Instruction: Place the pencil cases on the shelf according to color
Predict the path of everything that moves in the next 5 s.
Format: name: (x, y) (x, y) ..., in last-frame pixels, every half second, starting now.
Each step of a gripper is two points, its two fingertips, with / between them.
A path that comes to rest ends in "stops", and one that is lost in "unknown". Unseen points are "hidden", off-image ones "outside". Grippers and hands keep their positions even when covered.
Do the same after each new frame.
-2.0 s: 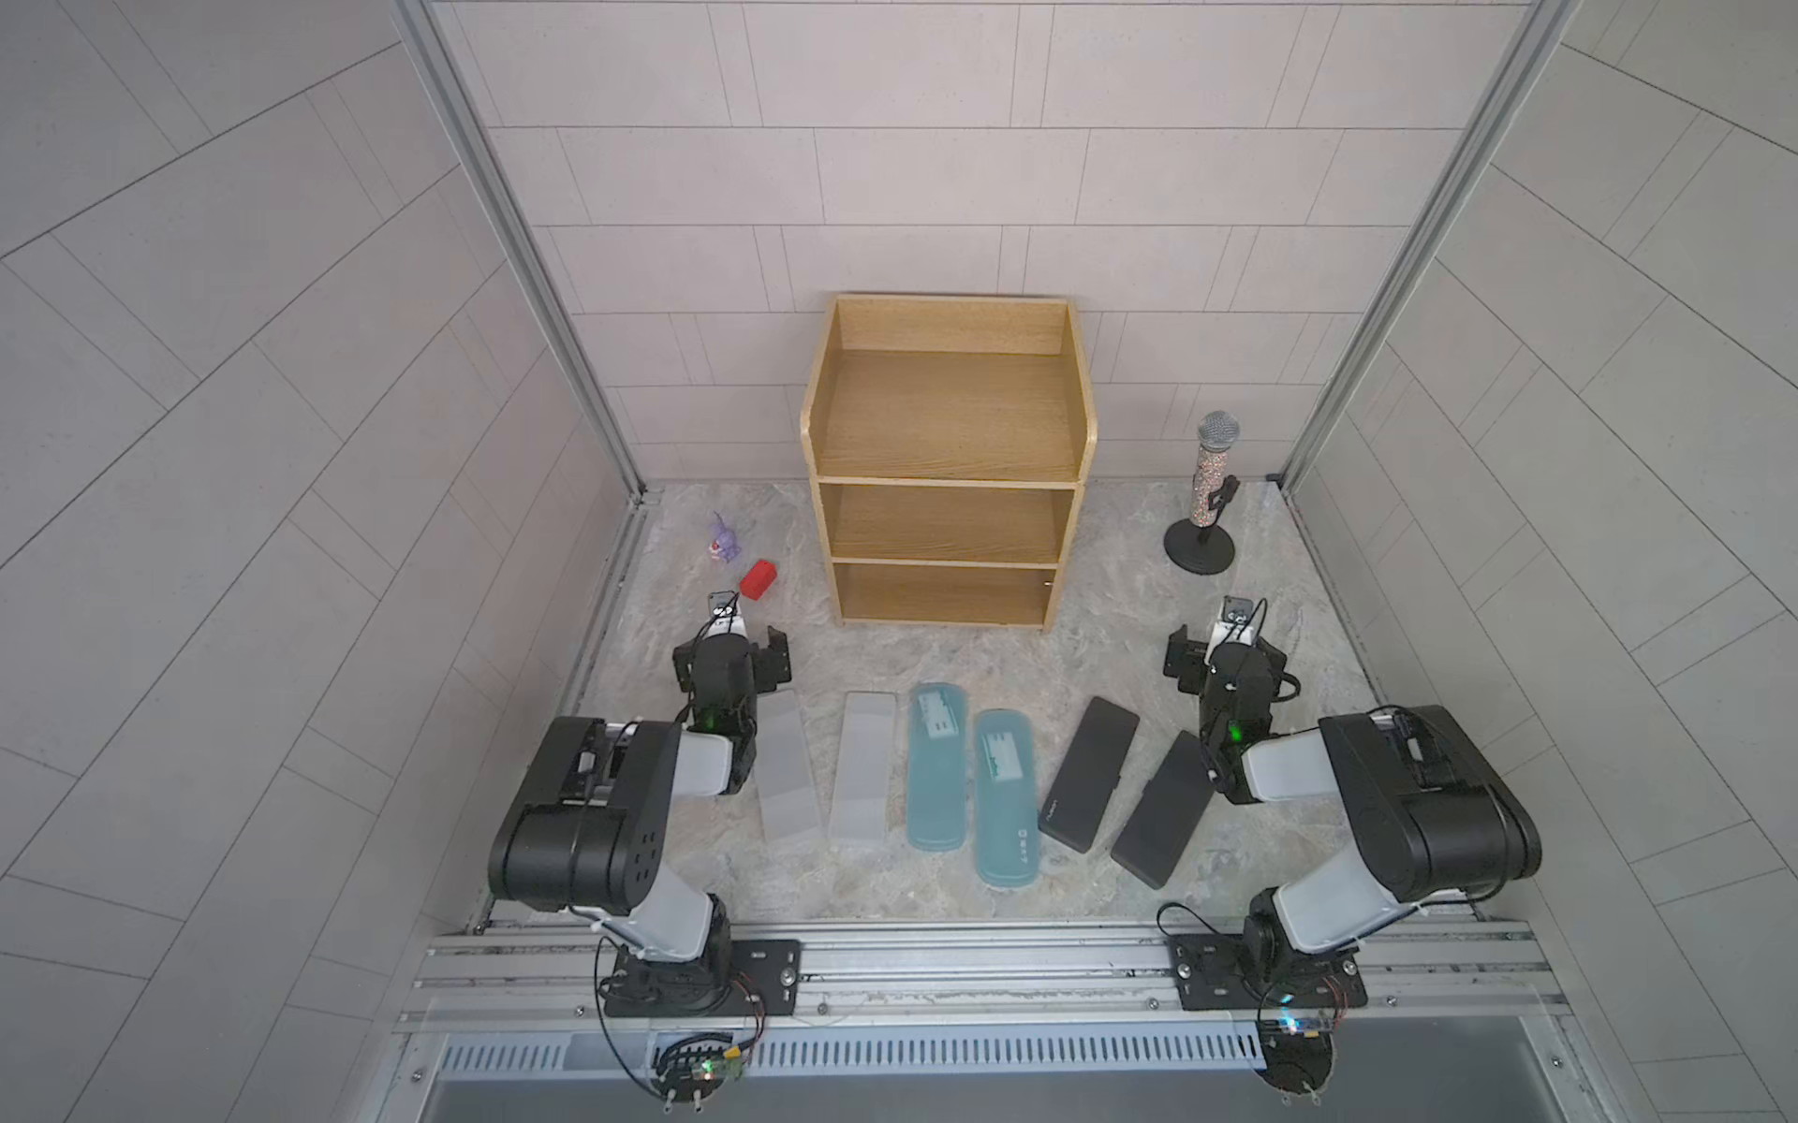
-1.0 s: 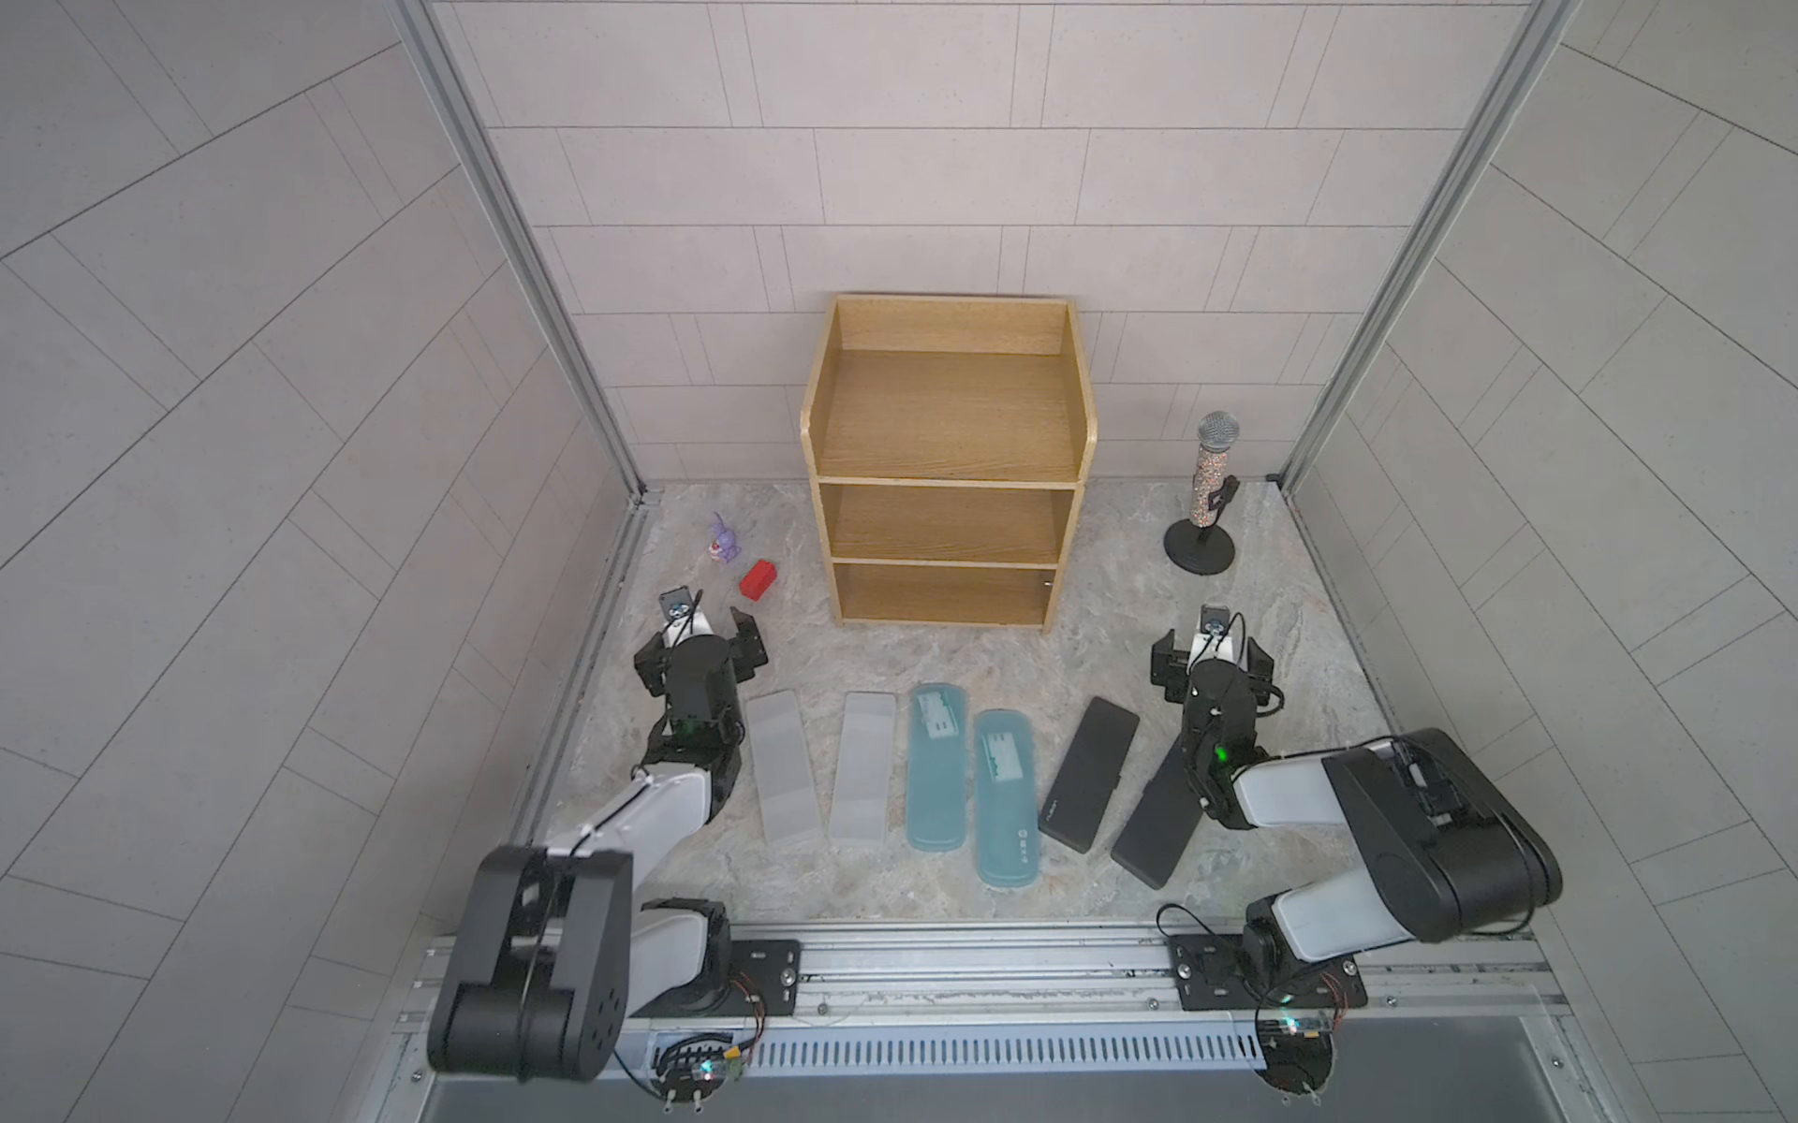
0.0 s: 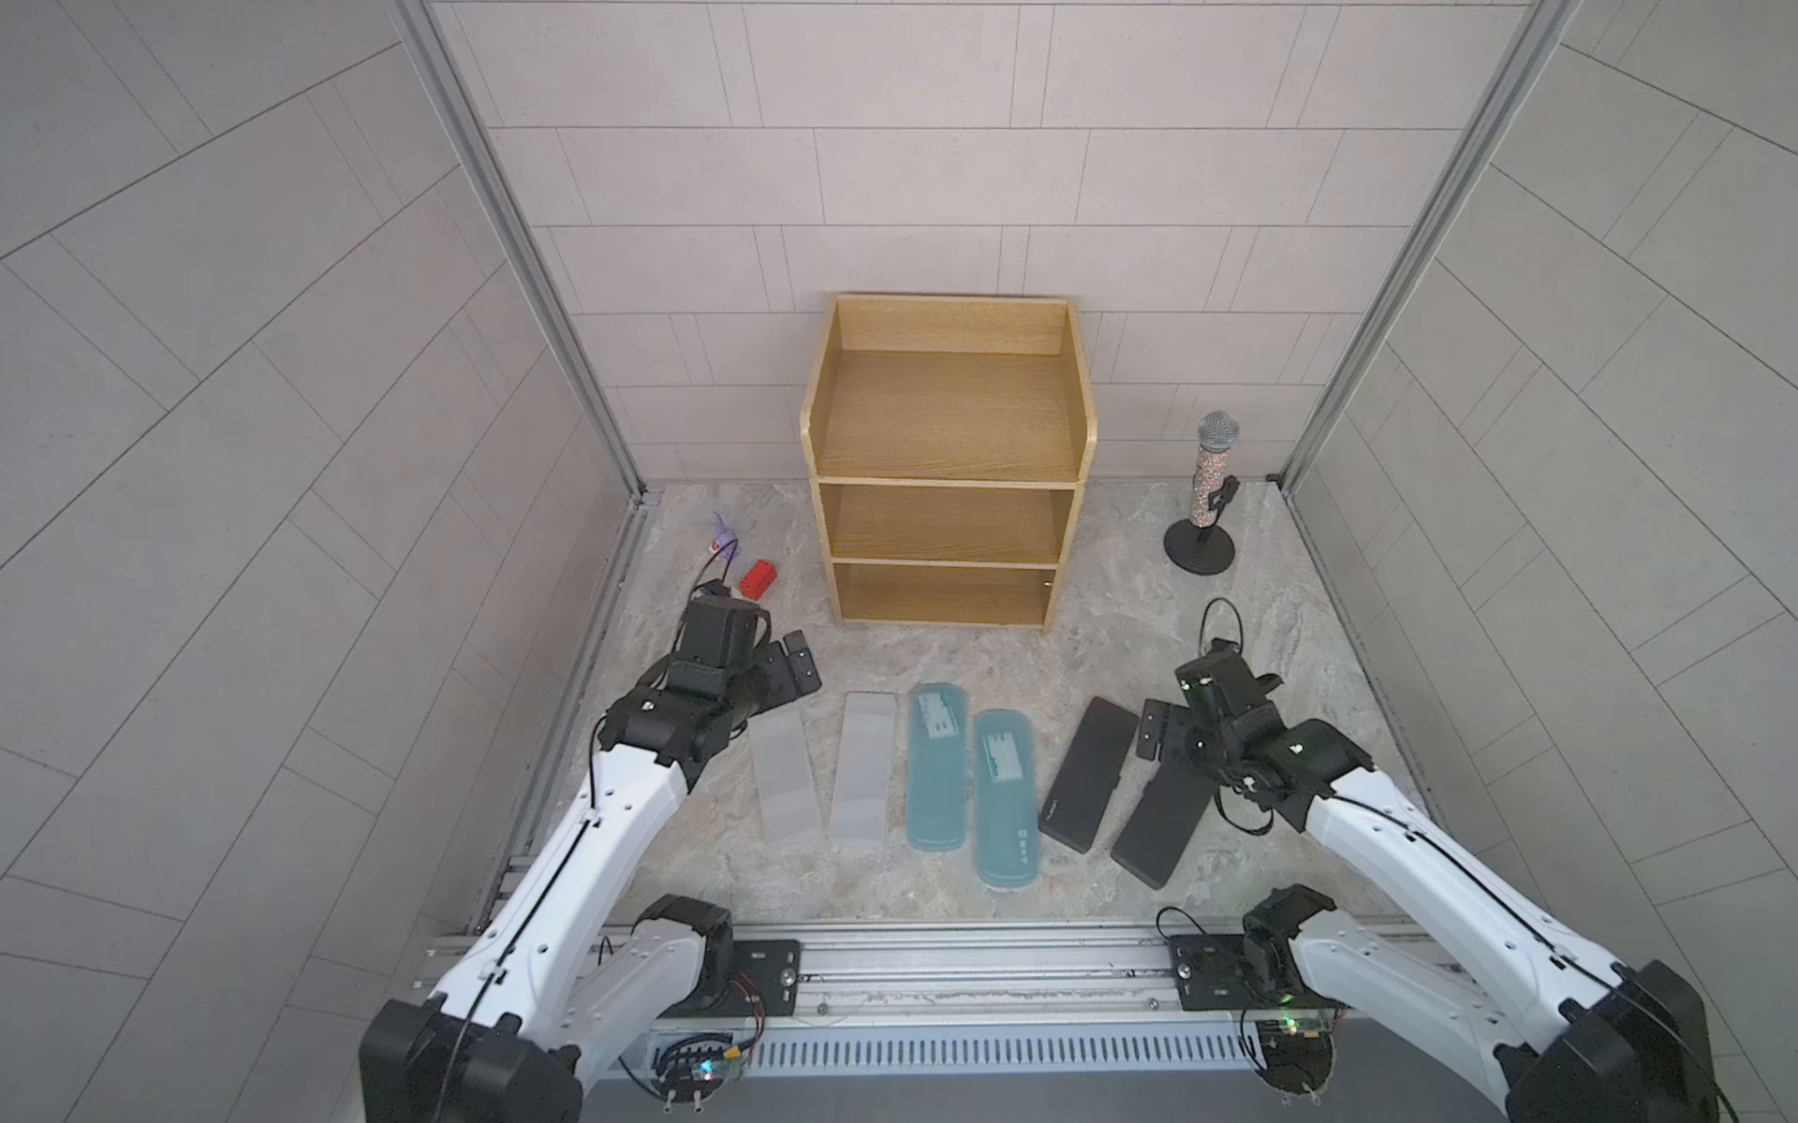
black pencil case: (1169, 809) (1169, 809) (1169, 809) (1161, 791) (1156, 782) (1155, 780) (1146, 775) (1152, 780) (1121, 730) (1059, 663) (1039, 531)
left gripper: (795, 637)/(815, 685) (820, 654)/(832, 705) (826, 657)/(837, 707) (826, 657)/(837, 707) (828, 657)/(839, 707) (829, 654)/(843, 705) (832, 651)/(843, 705) (829, 651)/(843, 705) (840, 620)/(851, 671) (865, 545)/(877, 595) (882, 519)/(888, 570)
right gripper: (1138, 752)/(1152, 702) (1124, 814)/(1188, 828) (1121, 817)/(1188, 834) (1117, 797)/(1188, 810) (1114, 799)/(1187, 810) (1110, 814)/(1186, 823) (1104, 806)/(1177, 814) (1115, 820)/(1186, 823) (1093, 780)/(1166, 780) (1042, 727)/(1115, 722) (1020, 592)/(1090, 587)

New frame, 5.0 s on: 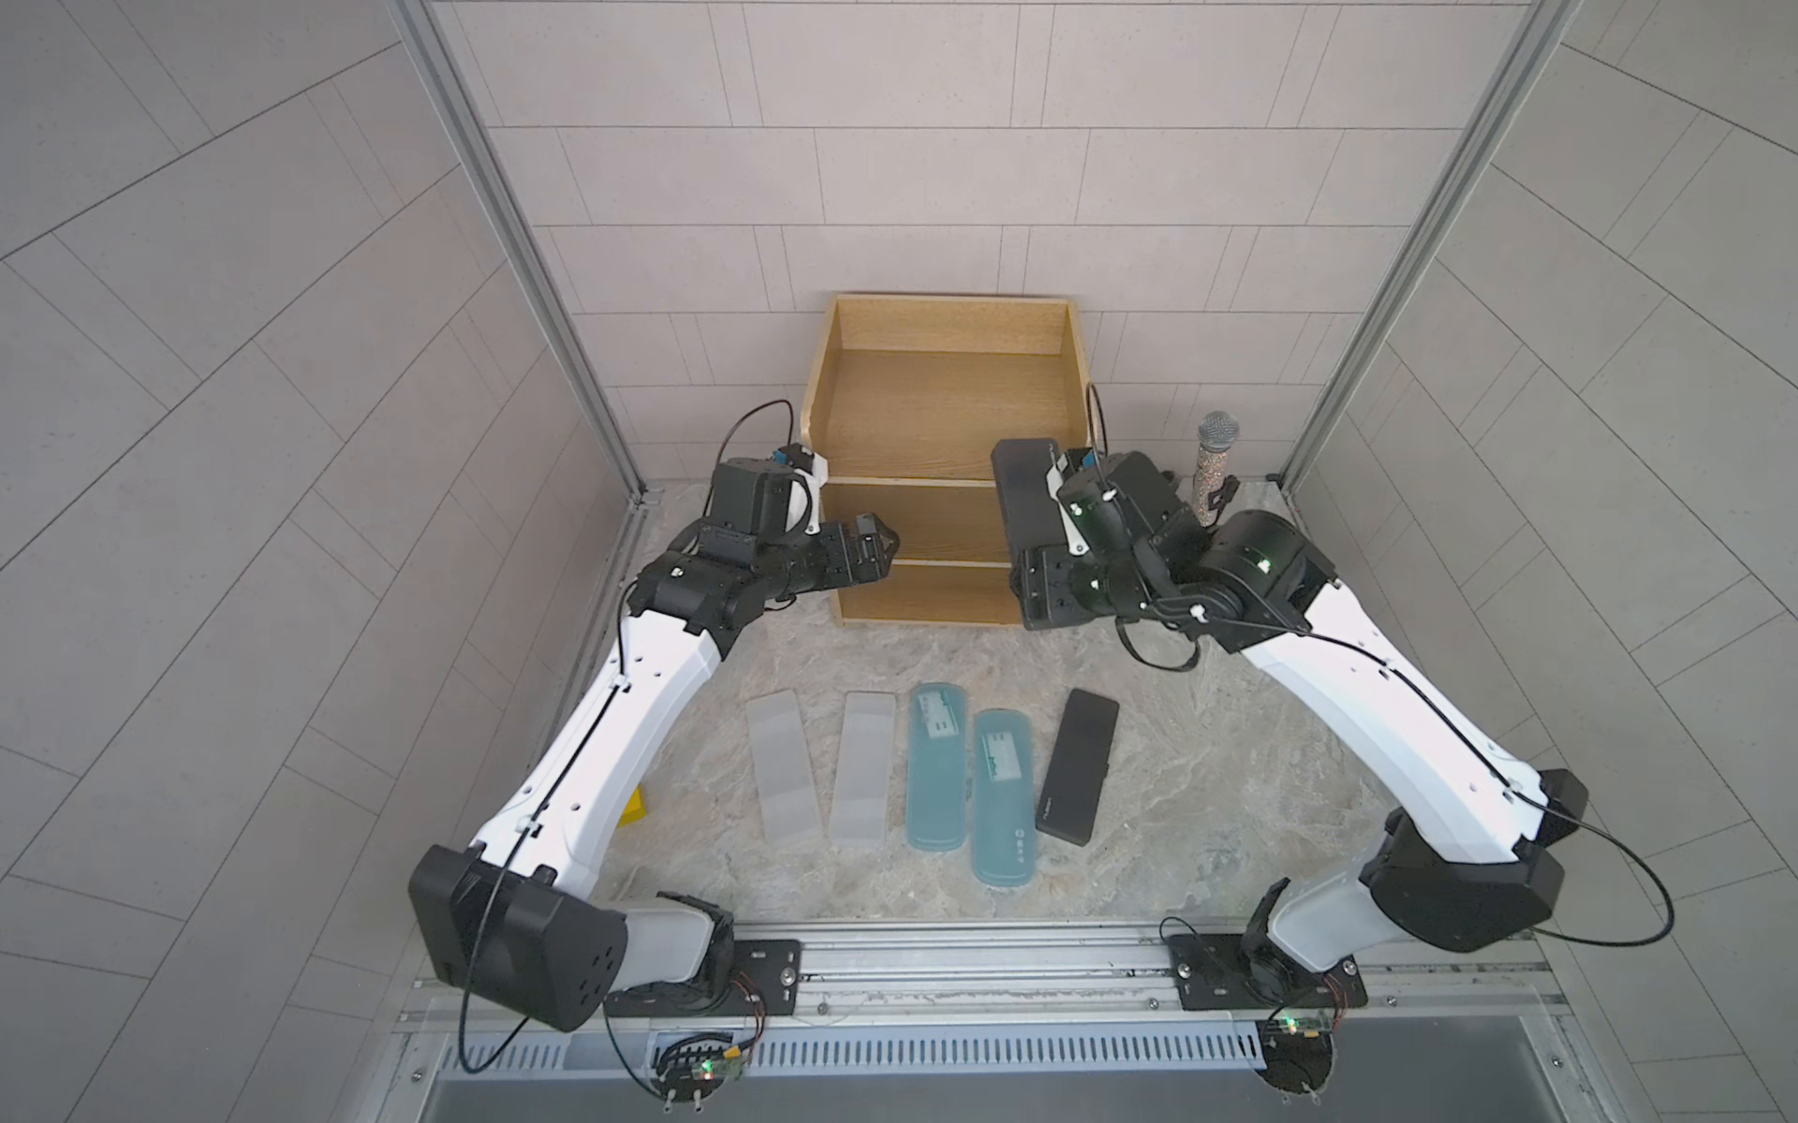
black pencil case: (1039, 531) (1019, 456) (1025, 404) (1017, 410) stops
left gripper: (882, 519)/(888, 570) (884, 535)/(893, 585) (882, 545)/(891, 595) (882, 545)/(891, 595) (882, 545)/(891, 595) (875, 568)/(880, 618) (868, 592)/(873, 640) (866, 598)/(873, 646) (870, 626)/(880, 674) (865, 657)/(877, 705) (863, 661)/(874, 711)
right gripper: (1020, 592)/(1090, 587) (992, 505)/(1062, 503) (992, 455)/(1062, 455) (983, 446)/(1053, 446) (969, 418)/(1045, 421) (983, 489)/(1056, 489) (984, 513)/(1054, 514) (1000, 548)/(1069, 552) (1068, 679)/(1131, 686) (1076, 780)/(1135, 789) (1044, 787)/(1113, 799)

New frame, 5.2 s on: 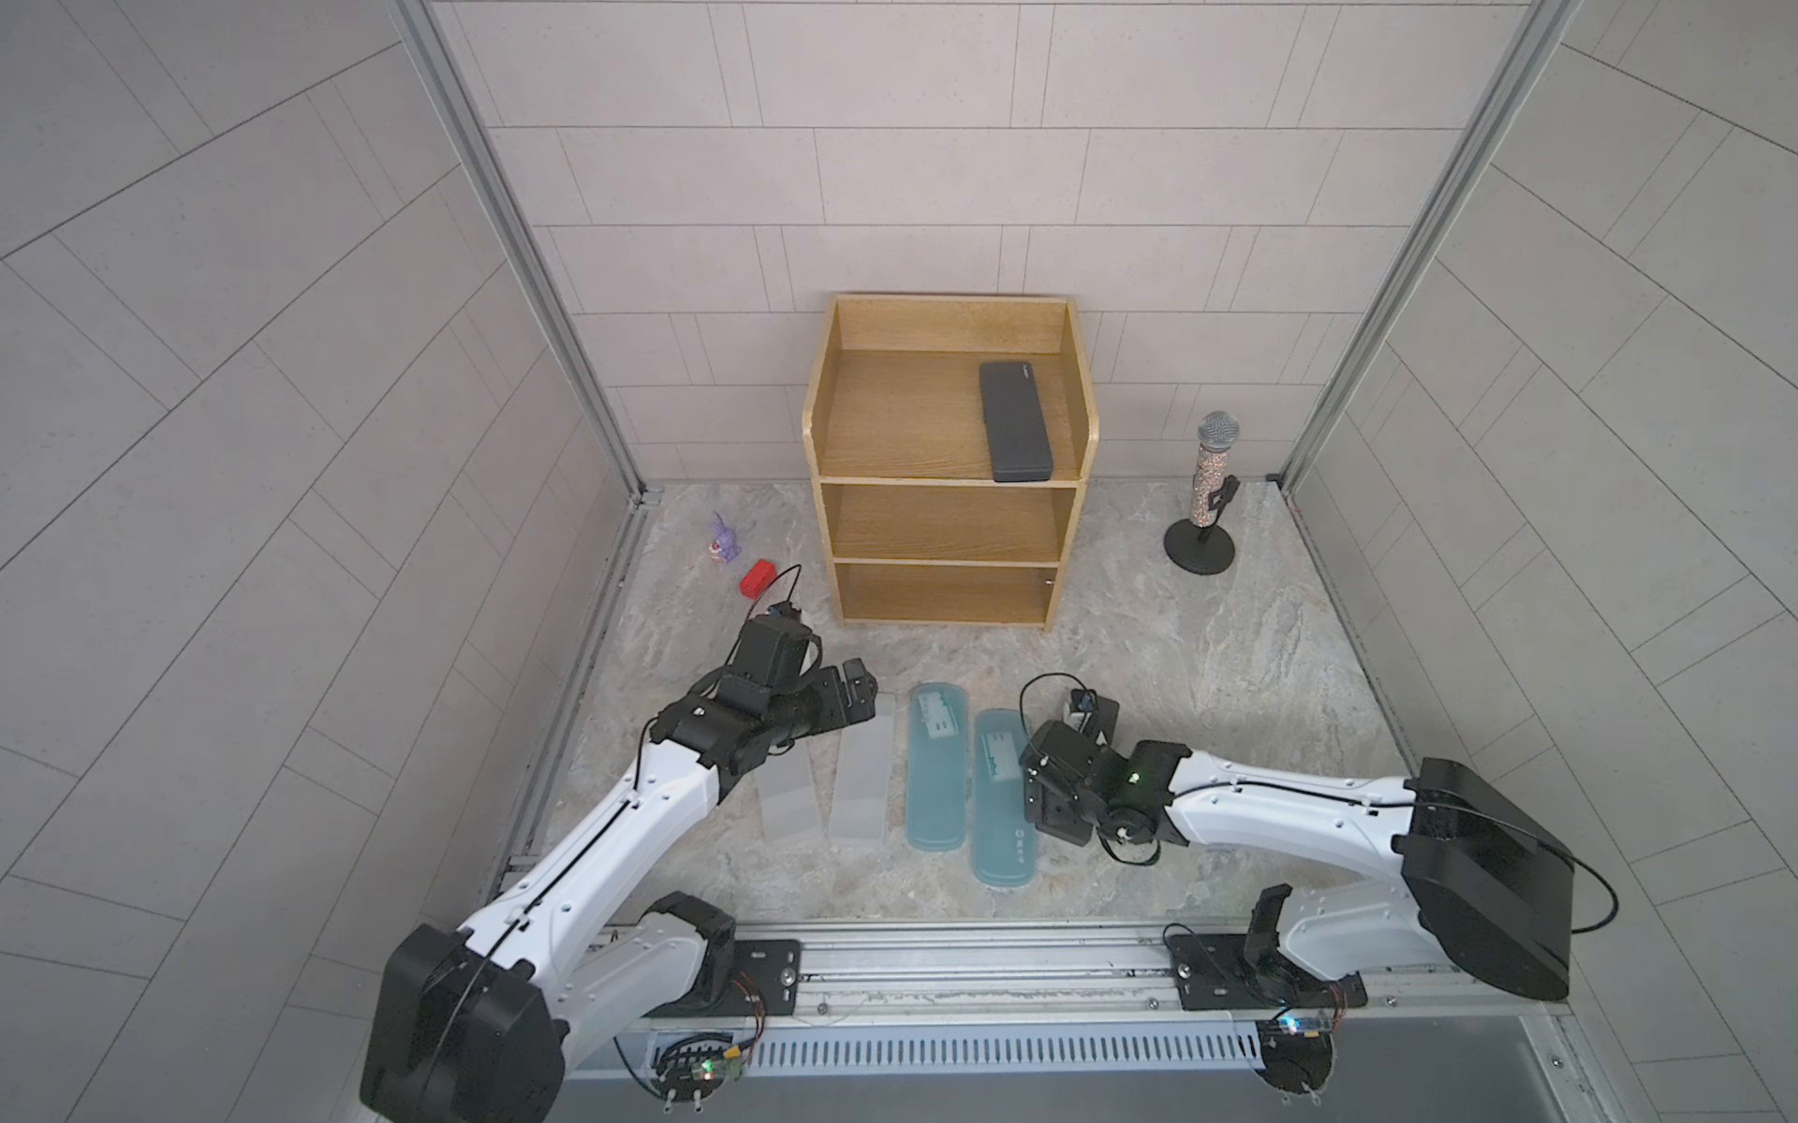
black pencil case: (1076, 766) (1082, 769) (1110, 778) (1110, 778) (1110, 778) (1111, 781) (1112, 784) (1110, 785) (1103, 780) (1093, 772) (1065, 755)
right gripper: (1031, 789)/(1104, 803) (1042, 803)/(1113, 814) (1090, 820)/(1149, 814) (1087, 831)/(1149, 825) (1084, 839)/(1149, 833) (1082, 835)/(1148, 831) (1080, 831)/(1147, 829) (1080, 828)/(1146, 826) (1080, 828)/(1145, 822) (1076, 828)/(1141, 820) (1051, 820)/(1118, 809)

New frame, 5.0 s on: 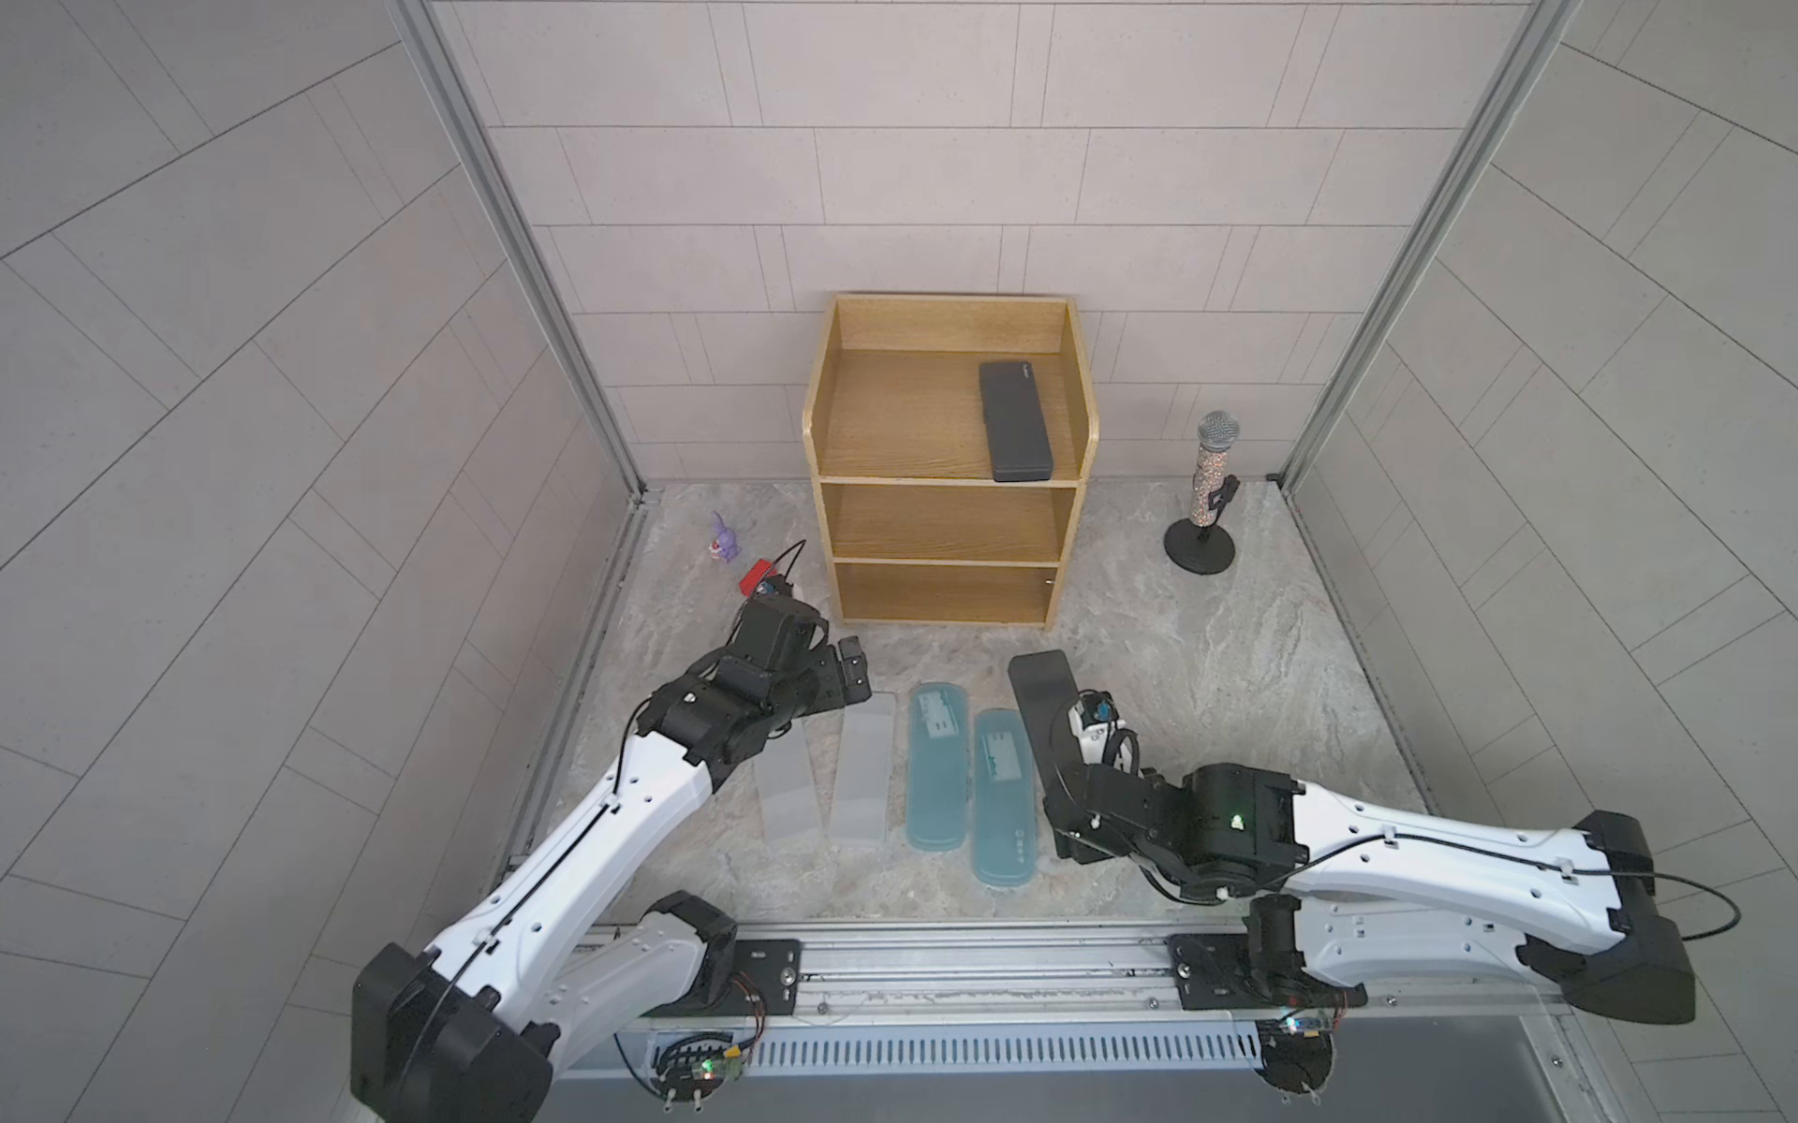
black pencil case: (1065, 755) (1031, 733) (994, 671) (956, 592) (922, 495) (913, 438) (923, 418) (919, 432) stops
left gripper: (857, 640)/(868, 693) (848, 623)/(860, 674) (834, 609)/(847, 662) stops
right gripper: (1051, 820)/(1118, 809) (1017, 800)/(1087, 789) (980, 744)/(1050, 733) (941, 665)/(1010, 656) (903, 562)/(970, 556) (887, 501)/(954, 497) (895, 473)/(961, 473) (891, 466)/(961, 466) (899, 468)/(962, 474) (939, 518)/(996, 532) (1016, 650)/(1070, 669)

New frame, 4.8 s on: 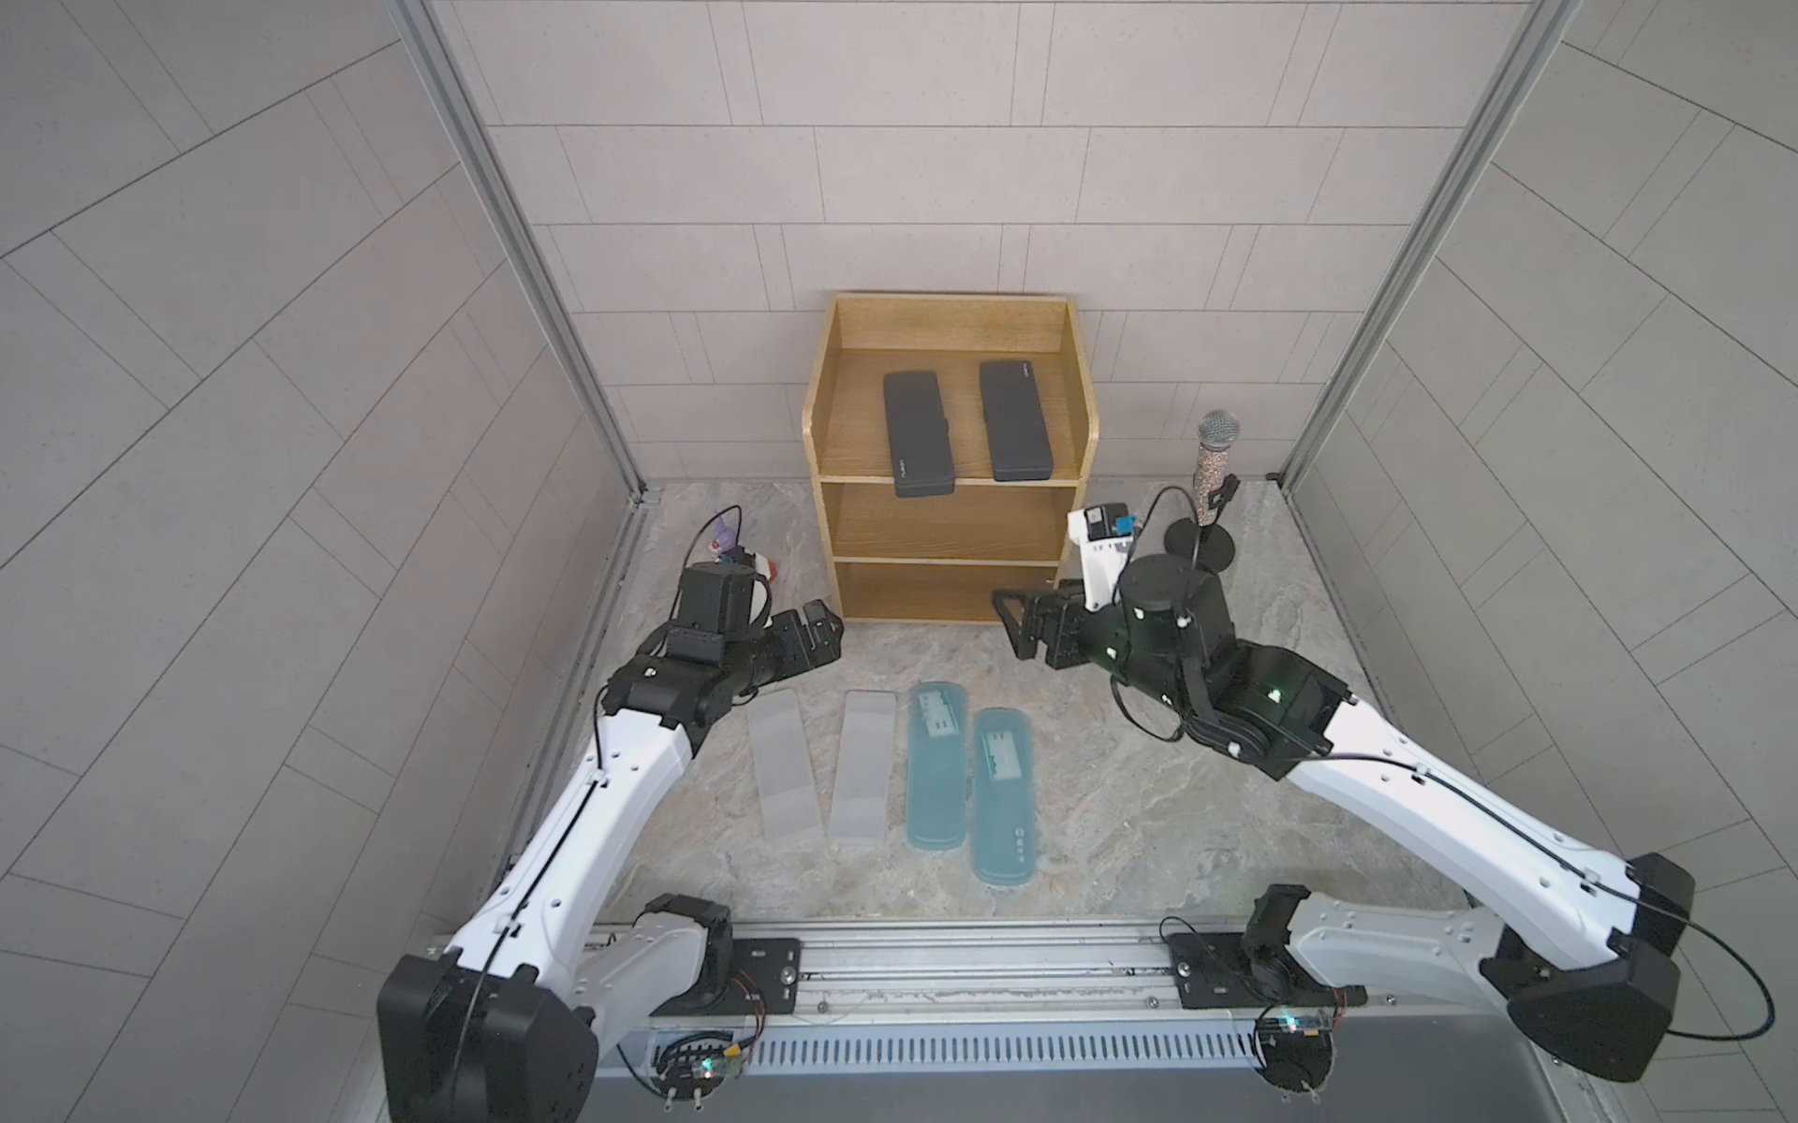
teal pencil case: (1006, 797) (1006, 797) (1006, 797) (1006, 797) (1006, 797) (1024, 792) (1025, 792) (1025, 792) (1019, 800) (1028, 800) (1042, 764)
left gripper: (823, 604)/(837, 657) (823, 609)/(837, 663) (851, 640)/(865, 688) (843, 651)/(857, 699) (845, 649)/(859, 699) (851, 654)/(865, 704) (854, 657)/(865, 710) (857, 660)/(871, 710) (855, 648)/(867, 702) (848, 626)/(860, 682) (848, 626)/(860, 682)
right gripper: (997, 601)/(1053, 620) (1045, 724)/(1096, 741) (1051, 778)/(1101, 795) (992, 817)/(1047, 825) (973, 817)/(1040, 823) (998, 825)/(1066, 823) (1000, 846)/(1068, 844) (987, 856)/(1062, 856) (980, 870)/(1058, 868) (997, 870)/(1070, 865) (1023, 825)/(1093, 820)

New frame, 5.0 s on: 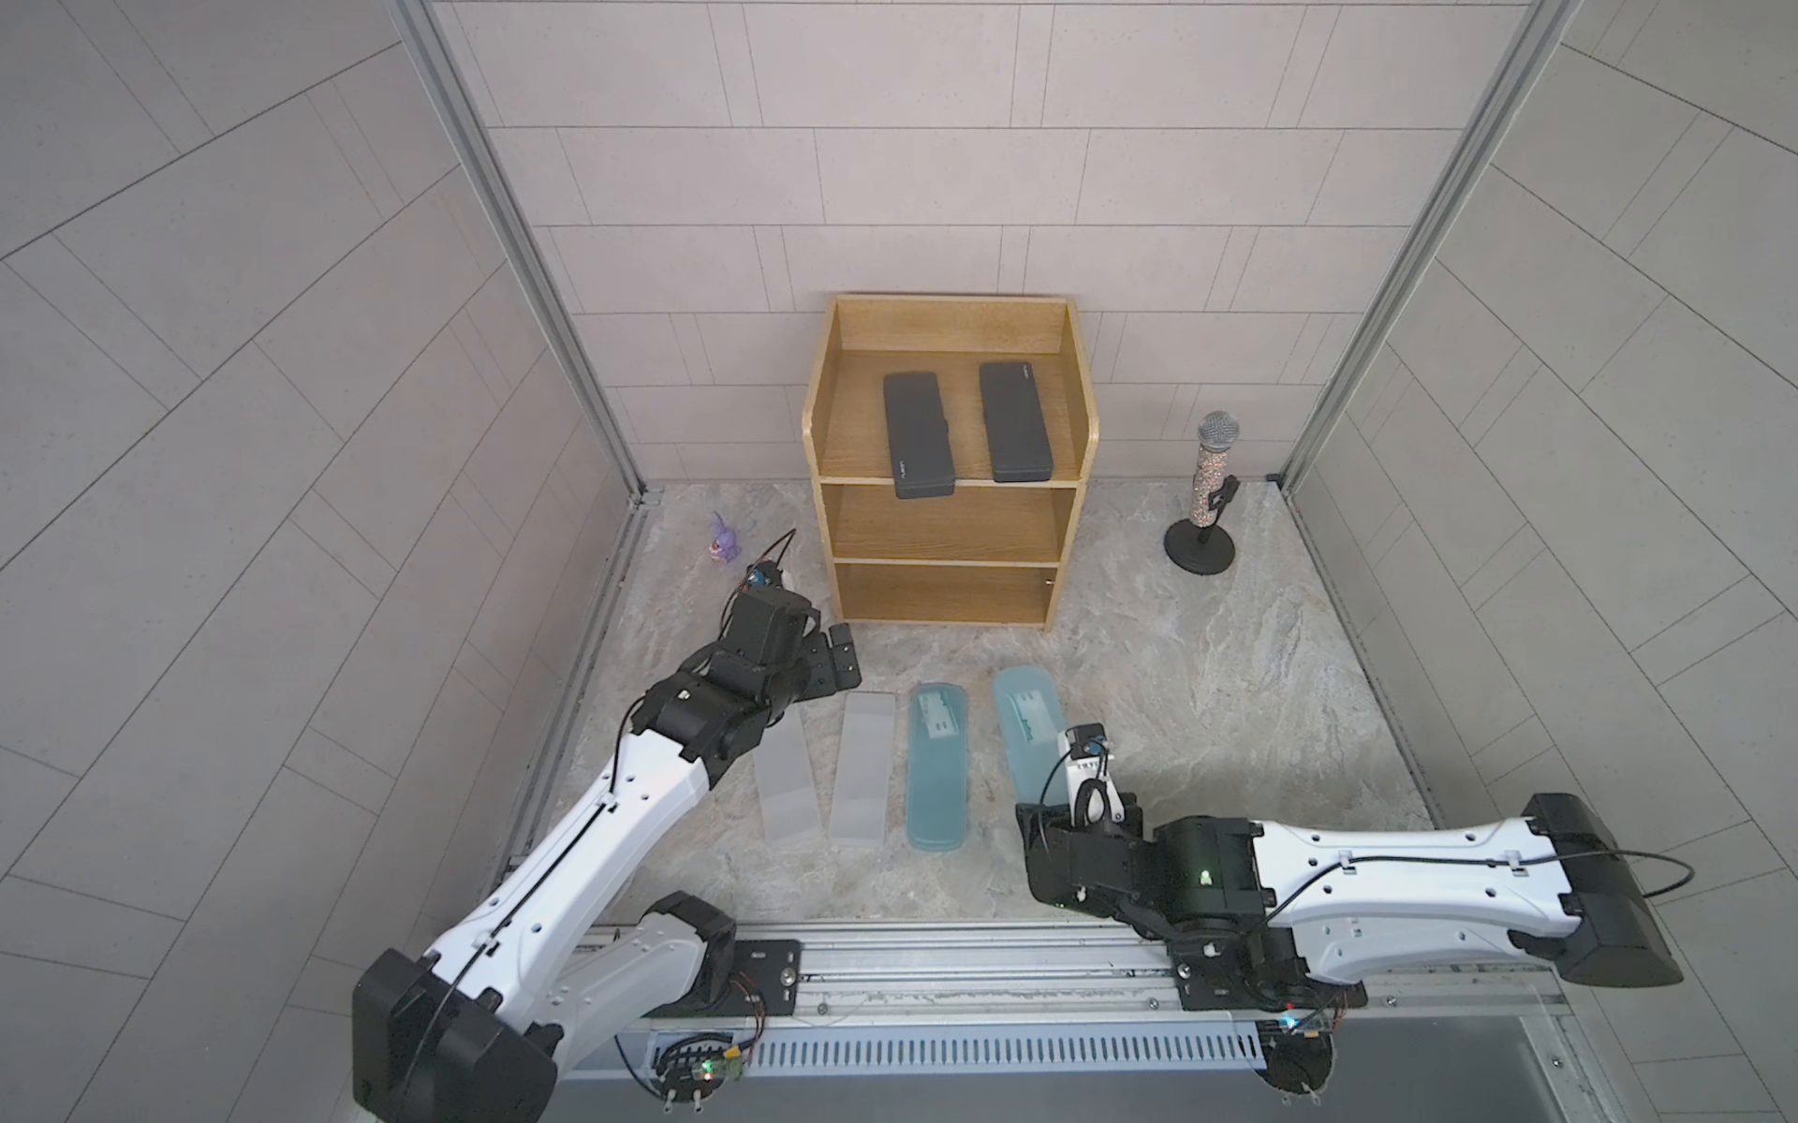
teal pencil case: (1042, 764) (1045, 741) (1037, 668) (1009, 600) (1001, 555) (1000, 543) stops
left gripper: (848, 626)/(860, 682) (843, 604)/(857, 663) (843, 603)/(856, 660) (843, 599)/(854, 655) (845, 598)/(856, 654) (848, 600)/(859, 656) (848, 601)/(859, 657) (845, 603)/(857, 660) (838, 600)/(850, 656) (809, 587)/(828, 638) (804, 592)/(823, 643)
right gripper: (1023, 825)/(1093, 820) (1023, 800)/(1096, 795) (1012, 721)/(1077, 717) (983, 644)/(1046, 644) (973, 591)/(1035, 591) (972, 574)/(1032, 574) (971, 567)/(1031, 567) (965, 564)/(1032, 564) (984, 569)/(1043, 572) (997, 632)/(1050, 647) (1034, 643)/(1084, 660)

